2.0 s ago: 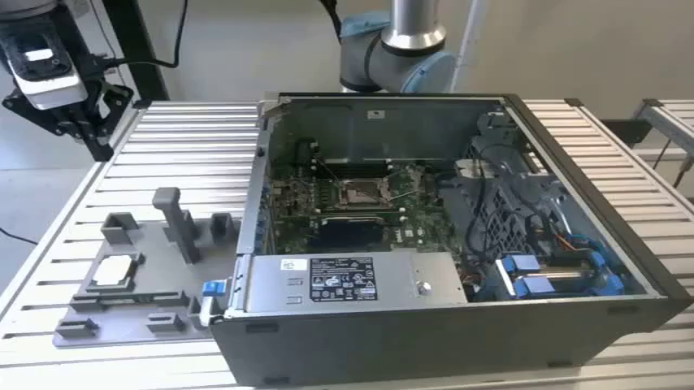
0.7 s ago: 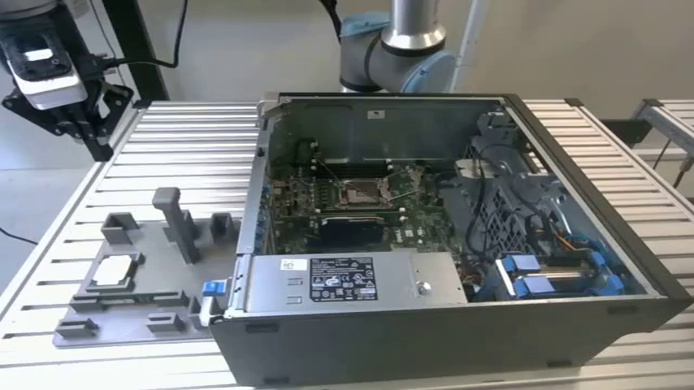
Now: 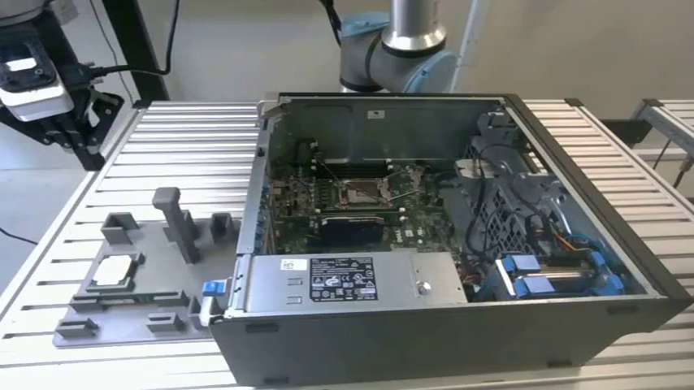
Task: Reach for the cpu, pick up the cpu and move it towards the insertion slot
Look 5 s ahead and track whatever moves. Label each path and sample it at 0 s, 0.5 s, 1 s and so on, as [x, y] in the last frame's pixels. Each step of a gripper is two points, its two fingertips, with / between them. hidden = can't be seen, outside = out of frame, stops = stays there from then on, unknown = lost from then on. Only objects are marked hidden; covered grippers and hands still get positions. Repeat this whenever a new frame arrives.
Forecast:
gripper: [93, 160]/[93, 160] [84, 167]/[84, 167] [74, 169]/[74, 169] [73, 169]/[73, 169] [107, 161]/[27, 161] [107, 161]/[27, 161] [107, 161]/[27, 161] [107, 161]/[27, 161] [107, 161]/[27, 161] [108, 163]/[28, 164] [109, 168]/[30, 169]

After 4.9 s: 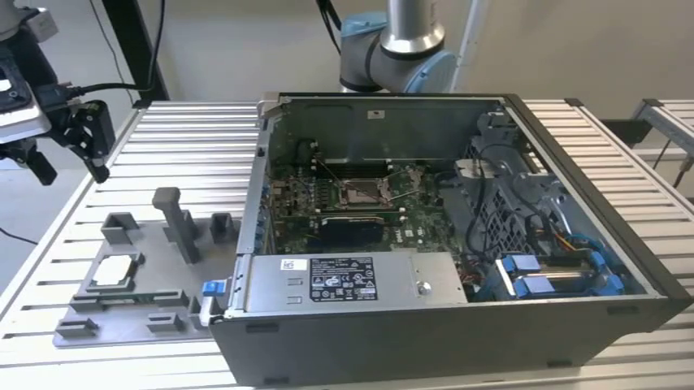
gripper: [109, 167]/[30, 168] [109, 172]/[31, 173] [111, 177]/[34, 178] [112, 184]/[36, 184] [113, 192]/[37, 193] [114, 199]/[39, 201] [115, 205]/[41, 207] [116, 210]/[43, 212] [117, 214]/[45, 216] stops

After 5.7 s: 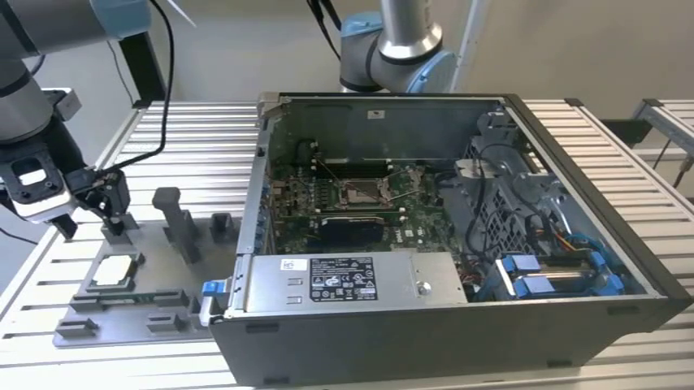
gripper: [121, 221]/[50, 222] [122, 225]/[53, 227] [124, 228]/[55, 230] [125, 232]/[57, 234] [127, 238]/[59, 240] [128, 243]/[61, 245] [129, 247]/[63, 249] [130, 251]/[64, 253] [131, 254]/[65, 257] stops

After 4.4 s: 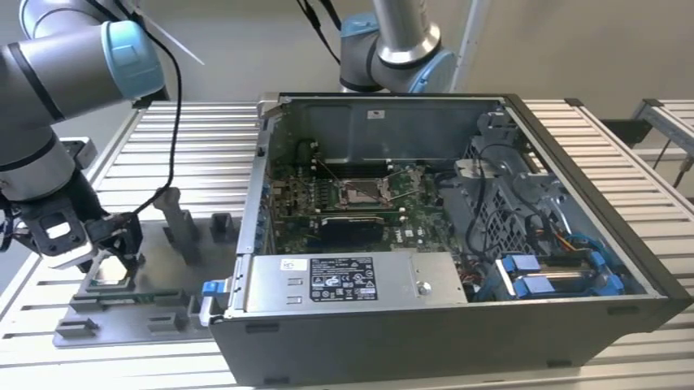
gripper: [131, 256]/[66, 259] [132, 257]/[67, 260] [133, 259]/[68, 261] [134, 259]/[69, 262] [134, 258]/[70, 261] [134, 258]/[70, 261] [134, 259]/[70, 262] [134, 259]/[70, 262] [106, 265]/[106, 265] stops

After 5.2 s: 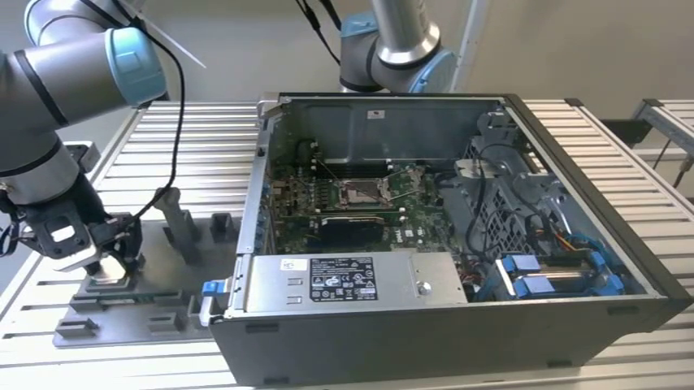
silver square CPU: [112, 269] [108, 264] [105, 260] [102, 257] [100, 254] [98, 253] [95, 250] [91, 246] [87, 241] [84, 237] [80, 233]
gripper: [105, 264]/[105, 264] [103, 261]/[103, 261] [100, 257]/[100, 257] [98, 254]/[98, 254] [96, 251]/[96, 251] [95, 251]/[95, 251] [93, 248]/[93, 248] [91, 245]/[91, 245] [88, 240]/[88, 240] [85, 235]/[85, 235] [81, 230]/[81, 230]

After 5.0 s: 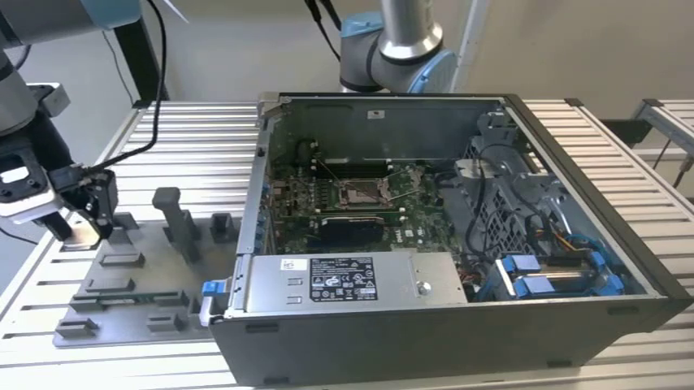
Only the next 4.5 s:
silver square CPU: [80, 233] [76, 227] [71, 222] [63, 213] [53, 201] [41, 187] [31, 175] [27, 170] stops
gripper: [81, 230]/[81, 230] [78, 225]/[78, 225] [74, 219]/[74, 219] [66, 209]/[66, 209] [58, 196]/[58, 196] [49, 182]/[49, 182] [40, 169]/[40, 169] [36, 164]/[36, 164] stops

